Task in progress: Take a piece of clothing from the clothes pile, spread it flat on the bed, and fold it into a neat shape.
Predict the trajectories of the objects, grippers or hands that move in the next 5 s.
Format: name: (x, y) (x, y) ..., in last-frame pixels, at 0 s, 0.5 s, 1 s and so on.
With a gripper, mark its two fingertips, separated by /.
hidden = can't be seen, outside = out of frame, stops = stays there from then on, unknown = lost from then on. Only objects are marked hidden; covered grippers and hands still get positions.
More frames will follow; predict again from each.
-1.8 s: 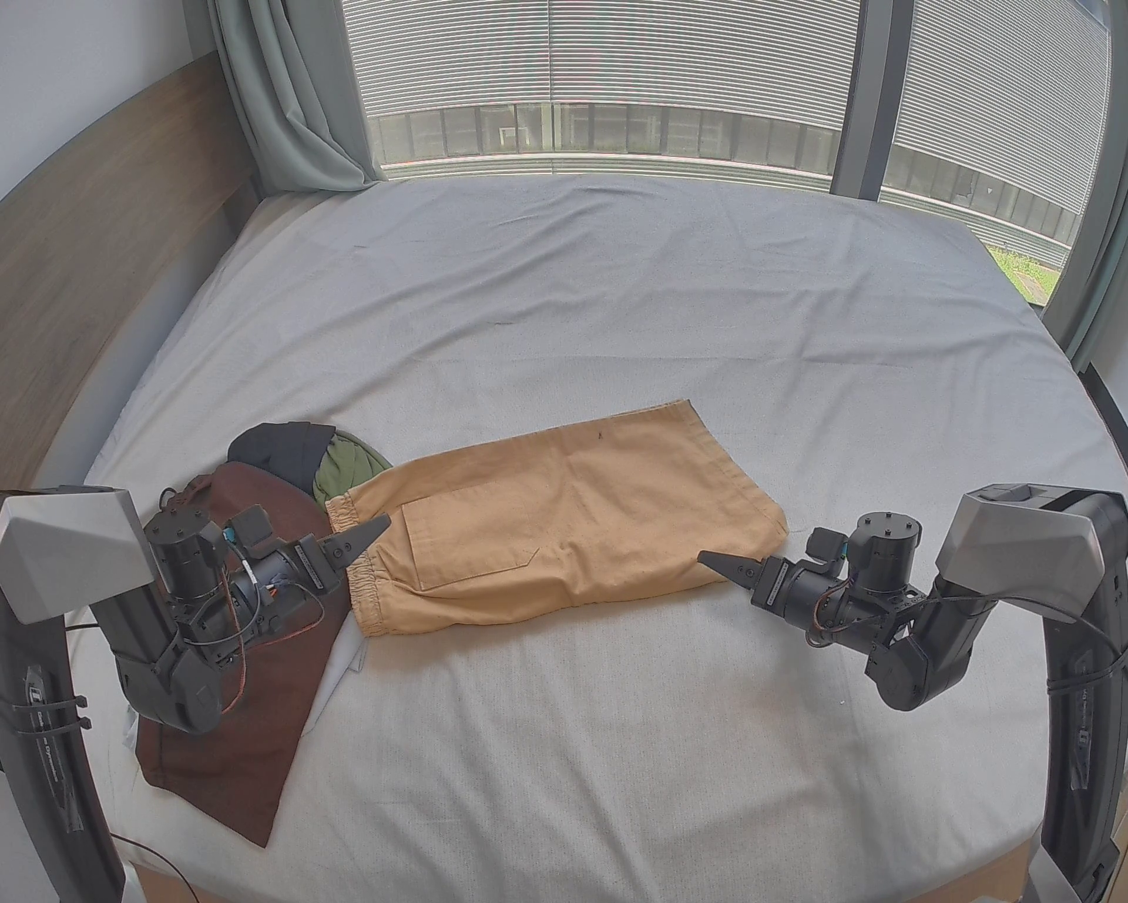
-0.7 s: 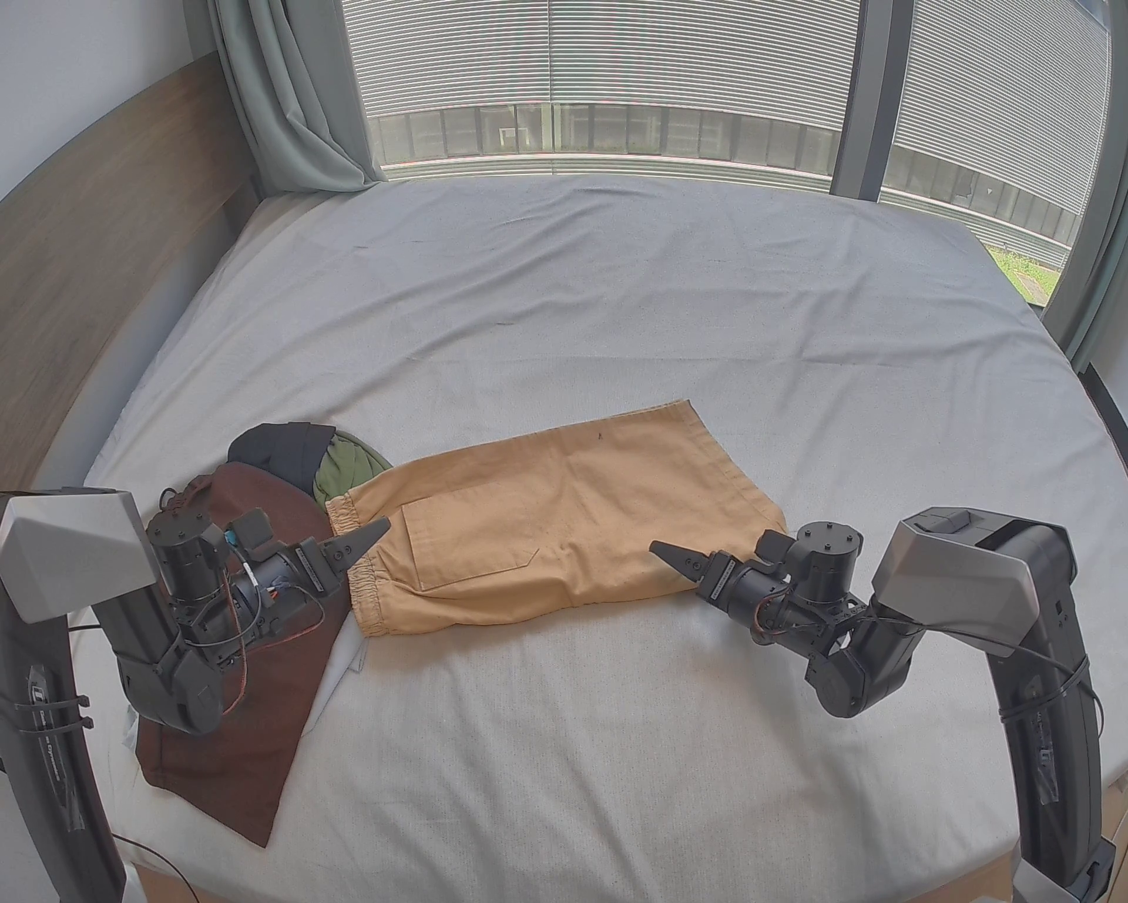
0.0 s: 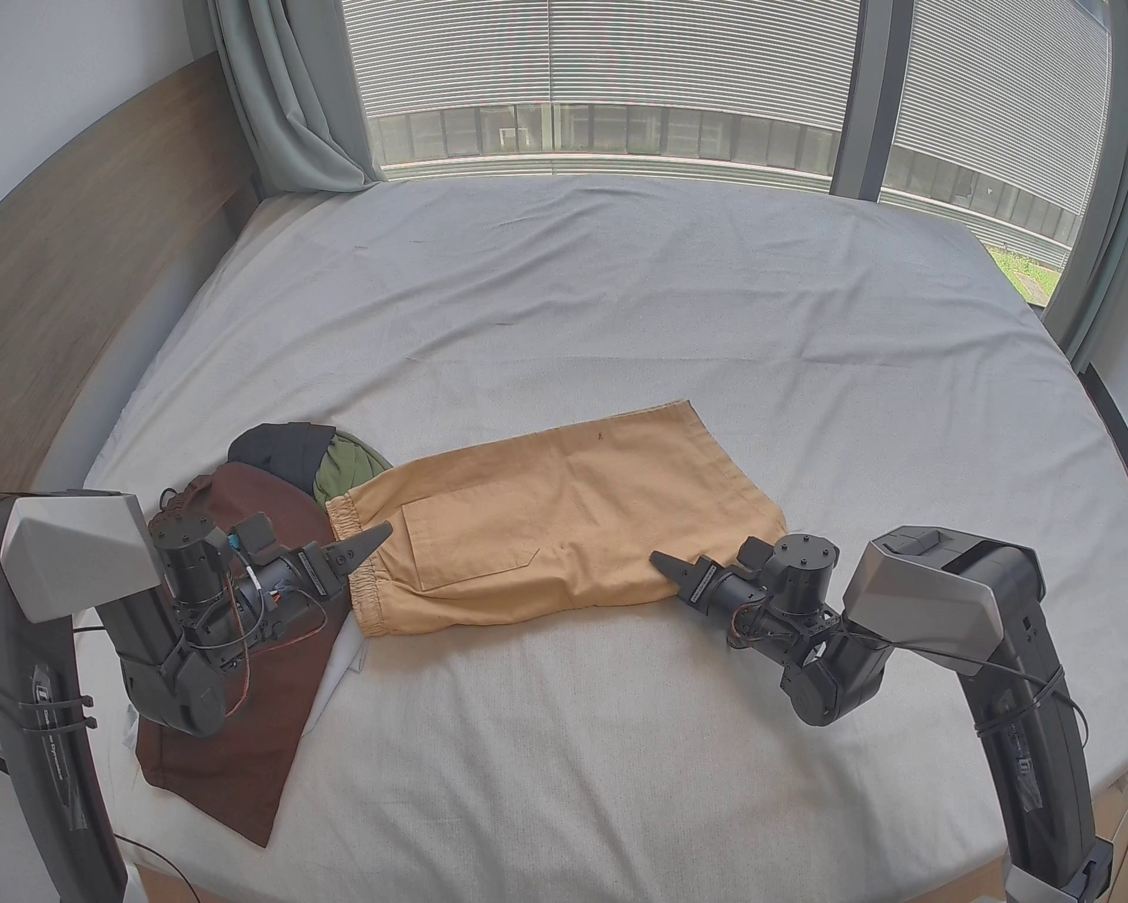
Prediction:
tan shorts: (561, 522) (565, 529) (584, 553) (613, 590) (630, 615) (638, 628) stops
robot's left gripper: (344, 546)/(389, 530) (351, 553)/(395, 540) (352, 553)/(396, 541) (354, 548)/(397, 536) (357, 547)/(400, 536) (363, 562)/(404, 557) (363, 555)/(405, 555) stops
robot's right gripper: (655, 554)/(668, 562) (665, 571)/(668, 573) (683, 600)/(685, 602) (717, 651)/(720, 652) (738, 682)/(741, 684) (745, 695)/(749, 696) (726, 694)/(761, 703) (708, 748)/(767, 747) (712, 711)/(764, 707) (713, 677)/(761, 658) (739, 626)/(784, 614)

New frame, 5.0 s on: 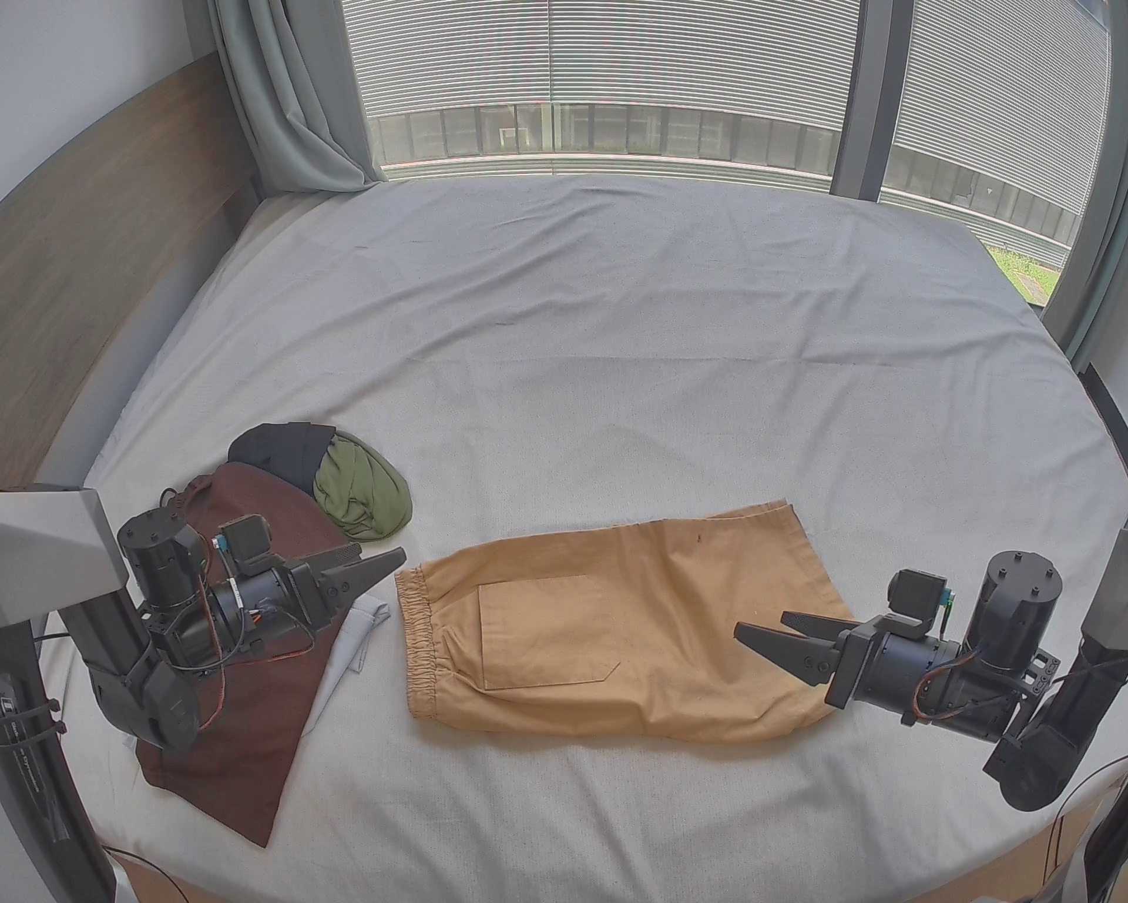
robot's left gripper: (360, 550)/(402, 557) (359, 552)/(402, 559) (368, 569)/(410, 574) (379, 595)/(421, 599) (395, 629)/(437, 631) (410, 656)/(452, 657) (420, 664)/(460, 642) (436, 651)/(477, 622) (448, 650)/(476, 632) (458, 642)/(463, 639) (432, 628)/(437, 625)
robot's right gripper: (739, 626)/(784, 614) (741, 622)/(787, 610) (739, 626)/(784, 614) (736, 631)/(782, 619) (730, 640)/(777, 628) (725, 648)/(773, 636) stops

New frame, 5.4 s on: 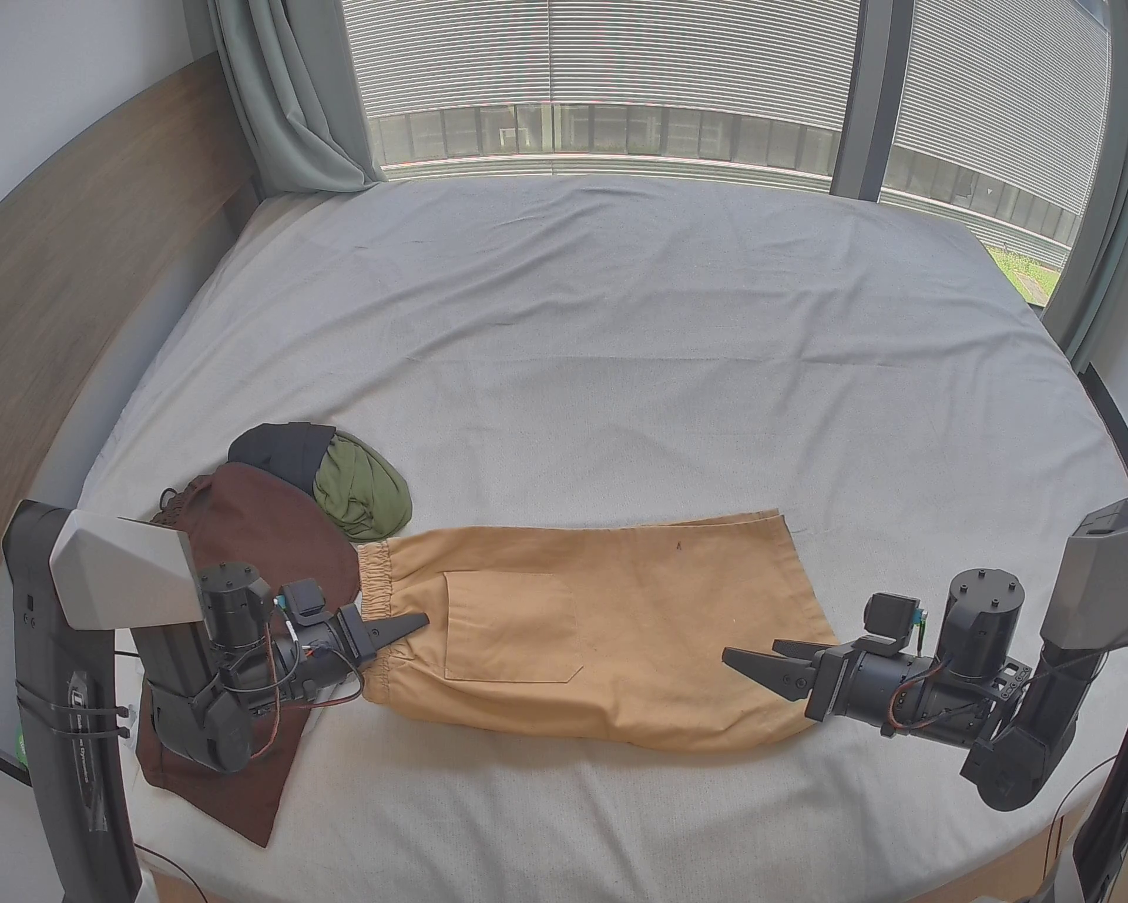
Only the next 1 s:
tan shorts: (606, 630) (580, 631) (552, 631)
robot's left gripper: (421, 624)/(425, 620) (394, 613)/(397, 610) (362, 600)/(364, 596)

